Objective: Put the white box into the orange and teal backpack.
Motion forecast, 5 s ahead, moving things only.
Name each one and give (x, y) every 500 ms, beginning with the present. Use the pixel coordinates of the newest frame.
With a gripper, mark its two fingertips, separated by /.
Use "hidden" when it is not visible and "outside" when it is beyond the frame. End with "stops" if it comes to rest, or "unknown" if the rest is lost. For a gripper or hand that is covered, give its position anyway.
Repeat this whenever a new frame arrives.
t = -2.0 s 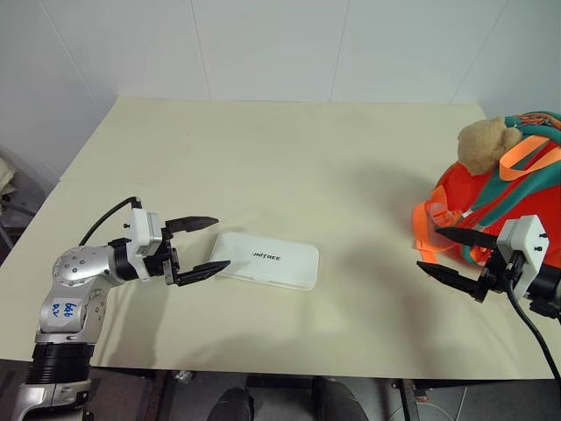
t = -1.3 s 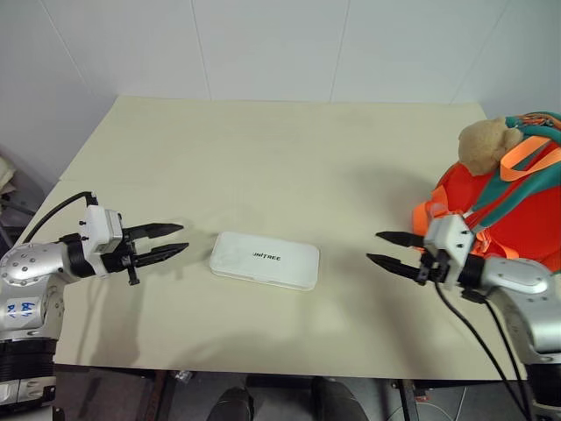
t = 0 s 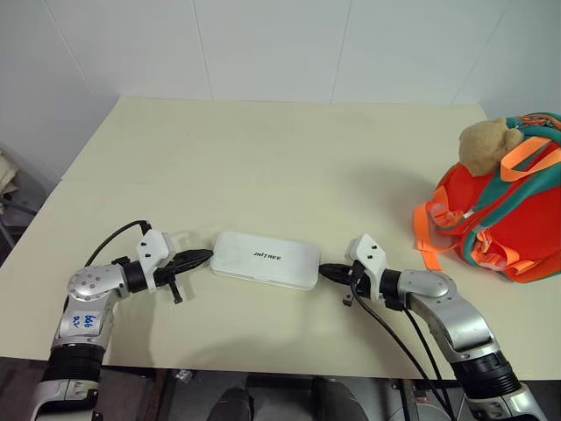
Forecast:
white box: (264, 261) (290, 262) (299, 266) (296, 266) (296, 266) (296, 266) (296, 266) (296, 267) (292, 271) (286, 274) (273, 278)
left gripper: (212, 252)/(213, 253) (235, 262)/(237, 265) (244, 267)/(245, 268) (243, 262)/(245, 264) (230, 256)/(239, 266) (228, 253)/(241, 267) (247, 260)/(258, 270) (259, 262)/(270, 264) (259, 268)/(268, 271) (251, 272)/(259, 275) (241, 278)/(249, 280)
right gripper: (319, 267)/(318, 269) (343, 259)/(343, 261) (352, 265)/(352, 268) (352, 269)/(352, 272) (358, 264)/(350, 275) (357, 262)/(342, 278) (349, 259)/(333, 276) (348, 259)/(331, 276) (346, 264)/(330, 282) (406, 246)/(387, 260) (512, 226)/(474, 232)

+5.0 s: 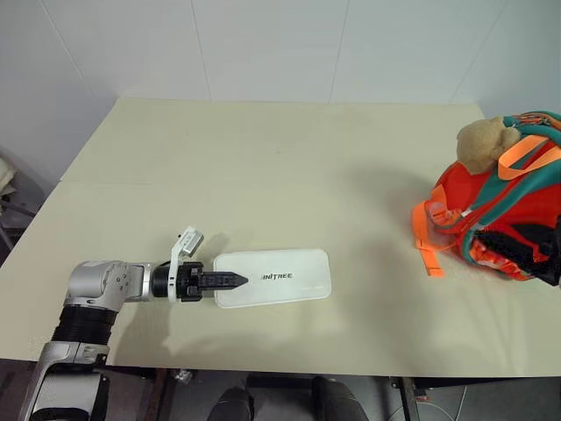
white box: (273, 278) (270, 278) (264, 279) (264, 275) (253, 263) (222, 244) (208, 243) (205, 230) (221, 180) (274, 163) (272, 171)
orange and teal backpack: (514, 200) (509, 195) (505, 193) (501, 188) (478, 183) (417, 183) (383, 209) (386, 225) (388, 231) stops
tan plush zipper charm: (486, 146) (477, 136) (475, 132) (472, 128) (440, 128) (346, 151) (329, 185) (346, 214) (352, 227) (345, 228) (346, 228)
left gripper: (241, 278)/(249, 280) (239, 279)/(246, 280) (234, 281)/(241, 283) (234, 278)/(241, 280) (225, 268)/(231, 269) (200, 252)/(205, 254) (189, 255)/(193, 256) (186, 244)/(190, 246) (191, 208)/(194, 209) (229, 191)/(235, 195) (229, 184)/(235, 195)
right gripper: (512, 226)/(474, 232) (475, 199)/(444, 202) (445, 198)/(438, 199) (438, 181)/(432, 181) (420, 183)/(414, 183) (343, 212)/(339, 212) (354, 251)/(355, 256) (375, 273)/(377, 278) (379, 279)/(381, 283) (372, 281)/(375, 285) (373, 284)/(376, 288)

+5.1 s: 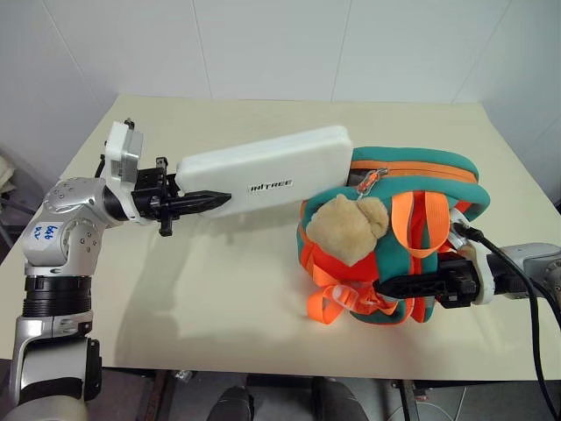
white box: (268, 173) (285, 191) (356, 197) hidden hidden hidden hidden hidden hidden hidden hidden
orange and teal backpack: (389, 231) (392, 230) (390, 232) (393, 235) (393, 236) (387, 236) (387, 238) (387, 236) (387, 236) (384, 236) (376, 235)
tan plush zipper charm: (346, 228) (346, 225) (349, 230) (346, 233) (343, 232) (341, 233) (348, 238) (339, 229) (334, 226) (318, 219) (272, 204)
left gripper: (227, 182)/(232, 196) (247, 186)/(252, 206) (322, 189)/(321, 210) (323, 186)/(319, 214) (283, 171)/(280, 210) (330, 189)/(315, 245) (345, 215)/(337, 268) (348, 205)/(341, 255) (336, 207)/(332, 242) (310, 204)/(312, 223) (254, 187)/(264, 206)
right gripper: (373, 284)/(377, 289) (373, 284)/(376, 289) (372, 284)/(375, 289) (369, 288)/(372, 293) (366, 286)/(369, 291) (363, 285)/(366, 290) (363, 286)/(366, 290) (360, 287)/(364, 291) (359, 286)/(362, 291) (358, 286)/(361, 290) (355, 285)/(358, 290)

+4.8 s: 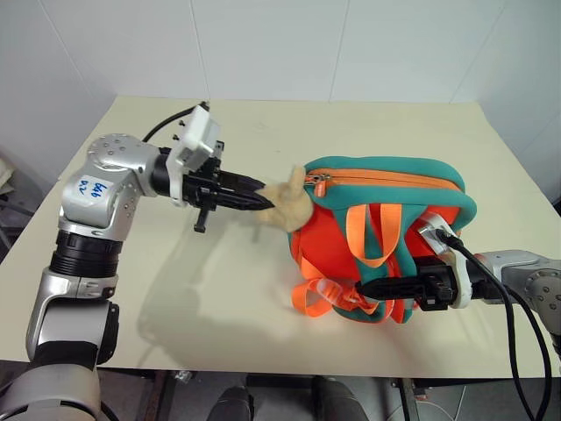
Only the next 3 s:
orange and teal backpack: (378, 235) (373, 234) (373, 234) (380, 229) (379, 221) (382, 224) (383, 225)
tan plush zipper charm: (285, 203) (253, 204) (268, 219) (273, 233) (268, 244) (275, 239) (276, 239)
left gripper: (266, 186)/(275, 206) (237, 189)/(246, 205) (258, 208)/(265, 221) (261, 222)/(267, 236) (242, 233)/(240, 265) (236, 250)/(236, 292) (228, 247)/(232, 290)
right gripper: (355, 285)/(359, 289) (354, 286)/(358, 290) (356, 286)/(359, 290) (354, 275)/(356, 280) (393, 238)/(378, 253) (423, 252)/(414, 282) (434, 257)/(427, 296)

